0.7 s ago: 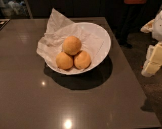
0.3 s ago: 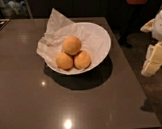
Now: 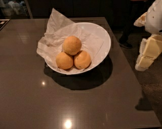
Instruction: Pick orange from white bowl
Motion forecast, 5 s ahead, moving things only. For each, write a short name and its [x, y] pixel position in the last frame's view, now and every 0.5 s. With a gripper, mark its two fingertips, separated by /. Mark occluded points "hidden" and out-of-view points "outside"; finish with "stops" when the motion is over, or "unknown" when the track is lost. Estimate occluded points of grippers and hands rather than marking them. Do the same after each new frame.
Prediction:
robot gripper: [139, 69]/[135, 24] [130, 60]/[125, 18] [122, 56]/[117, 15] [111, 54]/[106, 14] [98, 52]/[90, 15] [95, 53]/[88, 17] [91, 54]/[86, 19] [88, 54]/[83, 23] [84, 53]/[80, 27] [81, 54]/[77, 32] [80, 54]/[76, 34]

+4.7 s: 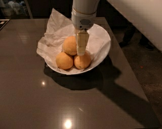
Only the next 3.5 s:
orange: [72, 45] [72, 45] [72, 45] [72, 44] [73, 41] [74, 38] [75, 38] [76, 39]
robot gripper: [80, 54]/[76, 33] [79, 54]/[76, 35] [78, 54]/[75, 36] [77, 53]/[74, 36] [78, 51]/[74, 33] [79, 48]/[74, 29] [82, 49]/[75, 28] [84, 51]/[76, 28]

